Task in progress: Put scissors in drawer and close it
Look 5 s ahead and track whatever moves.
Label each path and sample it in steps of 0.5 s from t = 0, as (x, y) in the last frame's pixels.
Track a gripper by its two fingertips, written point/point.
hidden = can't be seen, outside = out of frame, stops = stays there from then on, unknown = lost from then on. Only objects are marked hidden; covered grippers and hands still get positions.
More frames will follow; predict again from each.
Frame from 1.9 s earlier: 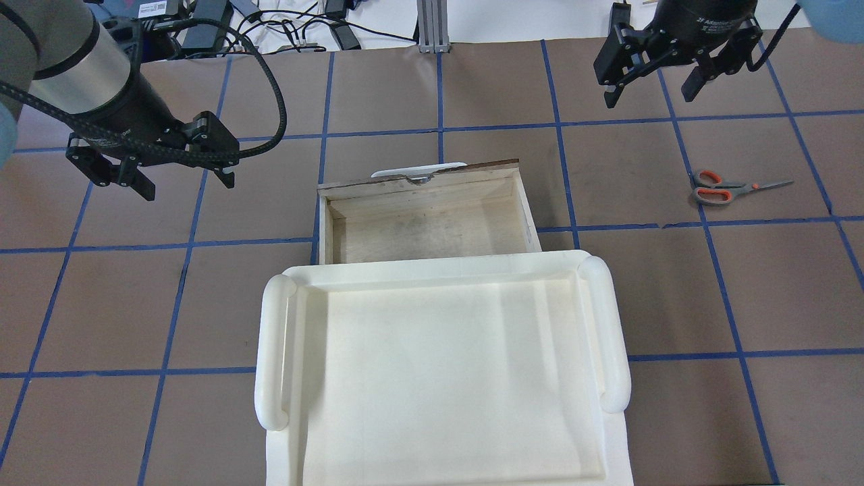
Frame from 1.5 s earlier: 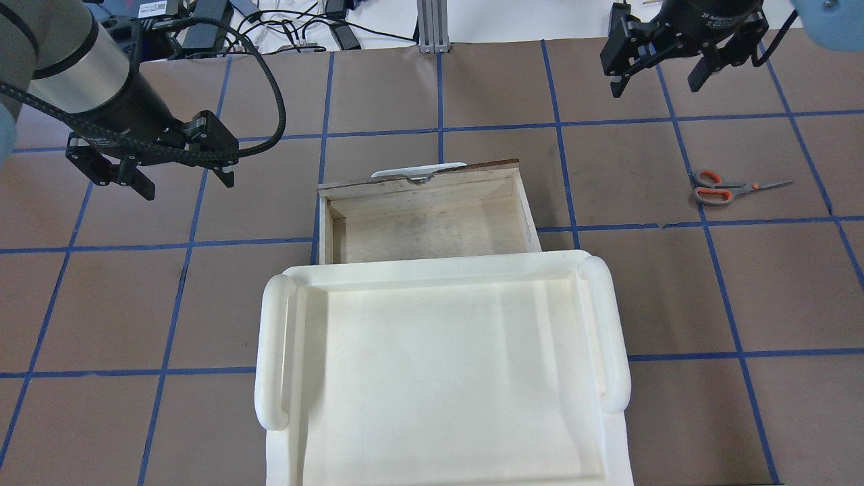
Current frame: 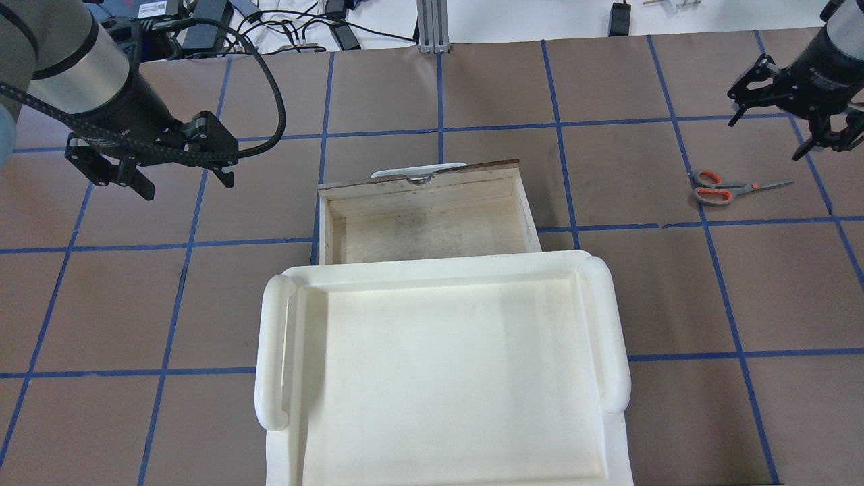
orange and grey scissors: (733, 188) (733, 188) (733, 188) (733, 188) (733, 188) (733, 188) (734, 188) (735, 190) (735, 189) (728, 177) (682, 168)
robot's right gripper: (740, 128)/(788, 165) (739, 141)/(769, 181) (739, 150)/(762, 188) (732, 164)/(752, 198) (729, 170)/(748, 202) (730, 175)/(748, 203) (732, 178)/(747, 203) (736, 184)/(745, 197) (734, 184)/(743, 198) (741, 169)/(750, 183) (718, 147)/(727, 162)

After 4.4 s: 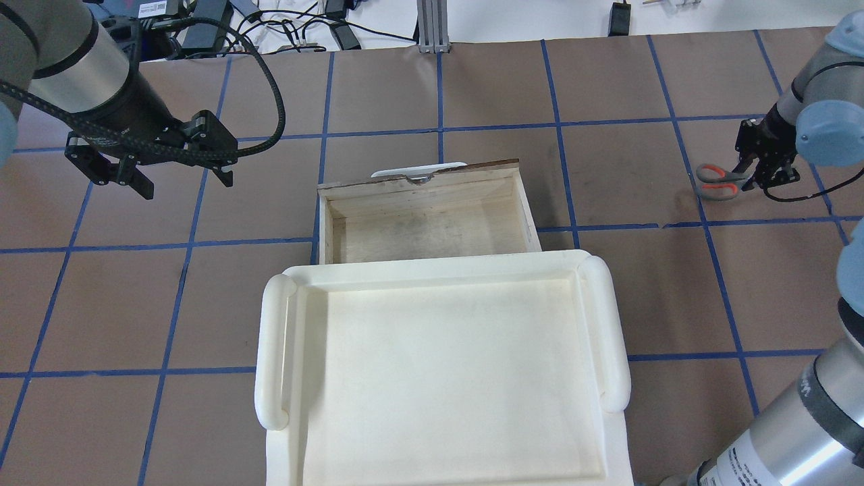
orange and grey scissors: (740, 180) (694, 170) (648, 161) (600, 154) (522, 177) (445, 200) (421, 212) (417, 221) (417, 228) (417, 236) (409, 241)
robot's right gripper: (740, 174)/(748, 188) (728, 154)/(737, 169) (677, 138)/(685, 154) (573, 155)/(579, 173) (488, 174)/(490, 193) (444, 194)/(443, 213) (432, 209)/(431, 228) (430, 217)/(430, 235) (433, 225)/(432, 243) (434, 232)/(433, 250) (420, 239)/(419, 258)

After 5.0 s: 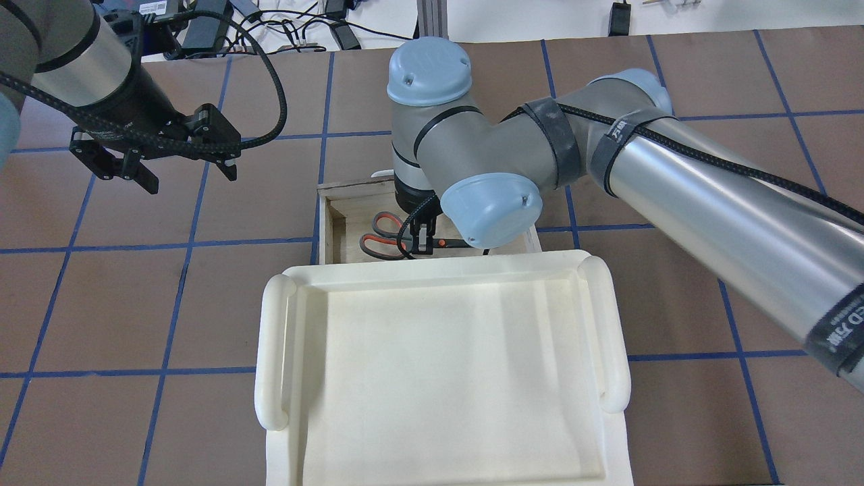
robot's left gripper: (162, 191)/(233, 178) (166, 197)/(237, 185) (167, 189)/(237, 177) (161, 134)/(232, 123) (182, 117)/(252, 108) (216, 94)/(282, 88) (281, 93)/(338, 88) (334, 114)/(385, 106) (368, 141)/(415, 128) (381, 166)/(427, 152) (385, 175)/(431, 162)
robot's right gripper: (421, 238)/(420, 257) (420, 238)/(420, 262) (416, 206)/(417, 233) (441, 145)/(447, 172) (530, 110)/(549, 139) (584, 101)/(631, 124) (606, 95)/(684, 107) (599, 106)/(676, 110) (593, 107)/(668, 107) stops

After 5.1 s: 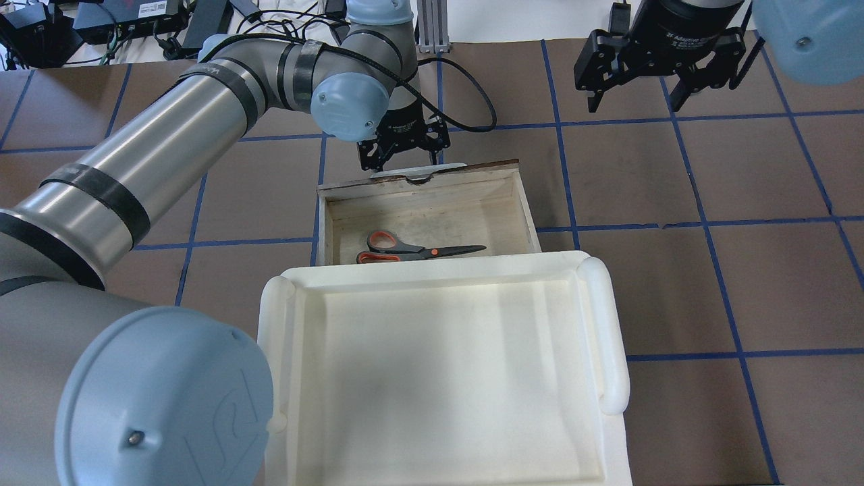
orange and grey scissors: (412, 250) (410, 253) (410, 251) (411, 249) (412, 252) (412, 255) (414, 259) (414, 261) (414, 262) (414, 272) (414, 274)
wooden drawer with white handle: (427, 224) (424, 226) (425, 225) (426, 224) (427, 226) (427, 228) (428, 232) (428, 234) (428, 237) (429, 246) (429, 249)
robot's left gripper: (384, 177)/(431, 163) (382, 187)/(429, 174) (382, 180)/(430, 168) (384, 173)/(432, 161) (384, 175)/(432, 164) (385, 177)/(435, 166) (385, 172)/(434, 162) (386, 170)/(436, 161) (386, 179)/(436, 170) (386, 183)/(438, 173) (388, 193)/(440, 183)

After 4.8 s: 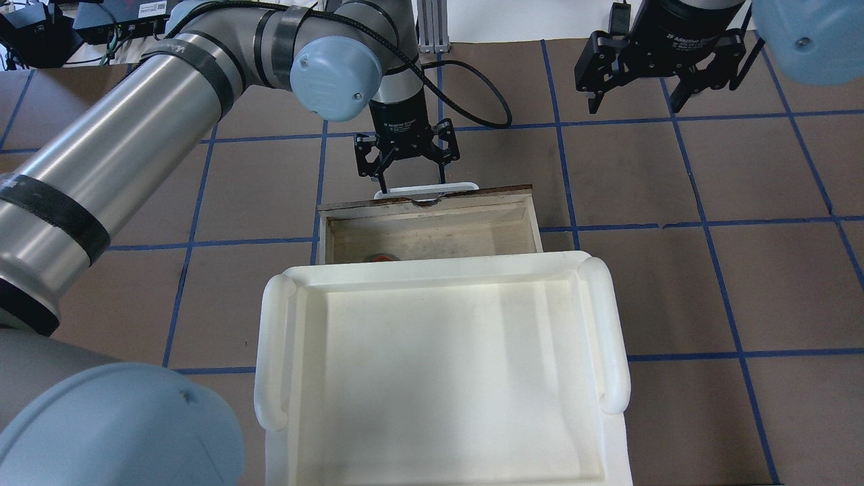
wooden drawer with white handle: (429, 248) (429, 250) (433, 259) (435, 271) (437, 282) (437, 286) (435, 285) (434, 284) (435, 298) (437, 313) hidden
robot's left gripper: (387, 189)/(440, 179) (388, 200)/(441, 191) (389, 207)/(443, 198) (394, 216)/(449, 206) (398, 234)/(454, 225) (396, 233)/(452, 222) (396, 211)/(449, 199) (392, 223)/(445, 213) (389, 240)/(443, 231) (393, 255)/(447, 247) (396, 262)/(450, 253)

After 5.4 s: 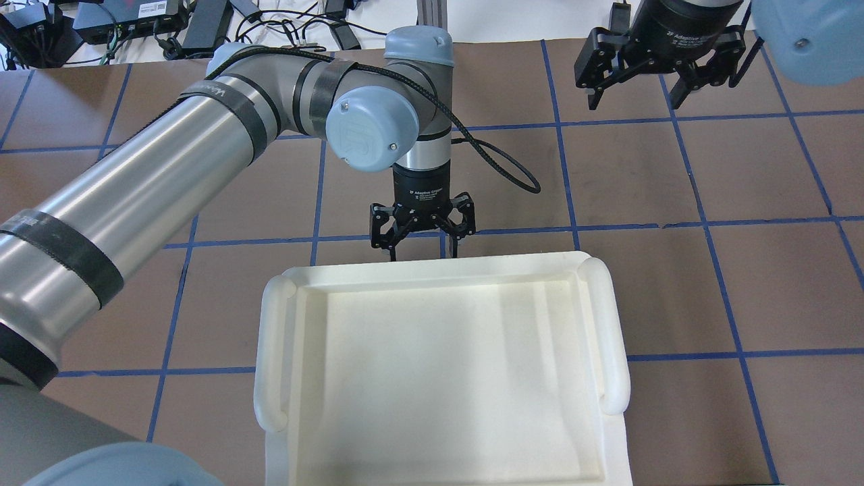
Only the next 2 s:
robot's left gripper: (396, 264)/(451, 256) (388, 244)/(443, 234) (335, 158)/(391, 143) (214, 100)/(278, 88) (140, 100)/(209, 90)

